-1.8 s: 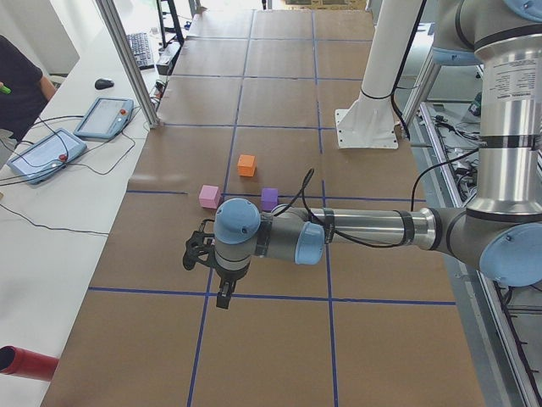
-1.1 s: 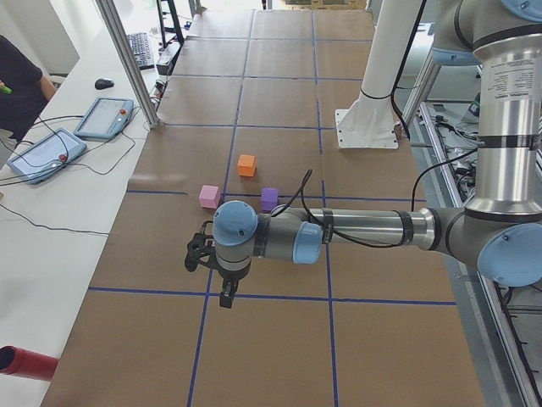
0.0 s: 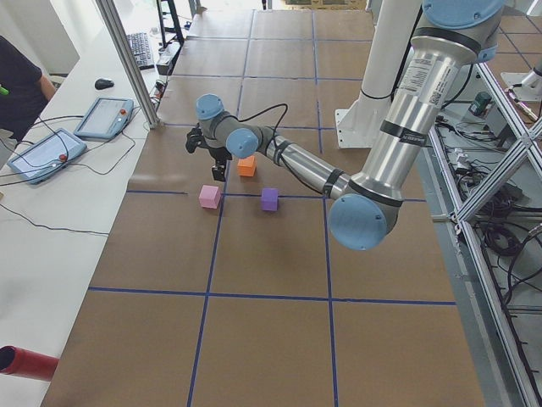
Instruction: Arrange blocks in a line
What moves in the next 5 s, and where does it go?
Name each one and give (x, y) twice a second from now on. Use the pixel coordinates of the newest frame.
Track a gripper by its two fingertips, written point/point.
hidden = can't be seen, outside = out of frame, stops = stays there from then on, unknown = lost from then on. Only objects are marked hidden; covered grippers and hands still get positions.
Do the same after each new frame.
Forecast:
orange block: (246, 165) (246, 165) (246, 165) (246, 165) (246, 165) (245, 163) (243, 161) (230, 164) (229, 173) (232, 184) (235, 196)
robot's left gripper: (224, 180)/(230, 161) (243, 165)/(247, 149) (245, 167)/(249, 151) (243, 170)/(248, 154) (244, 172)/(248, 156) (244, 174)/(249, 159) (244, 170)/(247, 159) (228, 165)/(231, 155) (229, 190)/(233, 179) (232, 202)/(235, 191) (233, 206)/(236, 195)

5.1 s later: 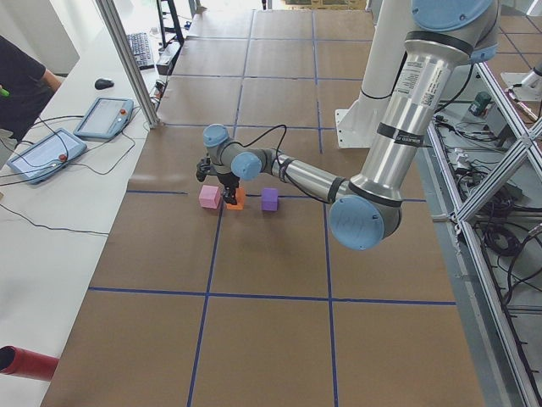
robot's left gripper: (234, 205)/(237, 194) (240, 204)/(243, 193) (242, 204)/(244, 193) (242, 204)/(245, 193) (241, 203)/(244, 192) (241, 204)/(243, 193) (239, 207)/(244, 189) (235, 202)/(240, 183) (221, 186)/(225, 165) (221, 205)/(222, 182) (221, 245)/(223, 218)

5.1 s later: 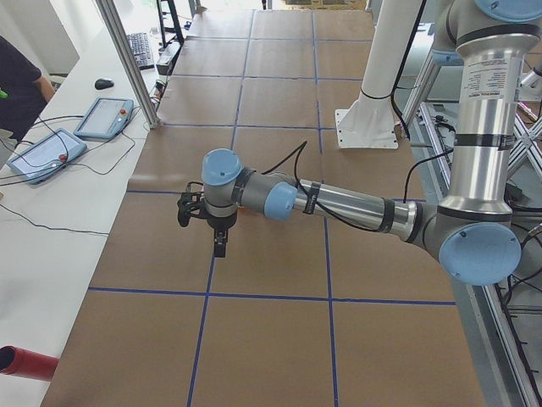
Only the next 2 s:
robot's left gripper: (220, 253)/(223, 226) (222, 279)/(226, 250) (230, 288)/(234, 258) (232, 290)/(235, 260) (233, 293)/(236, 262)

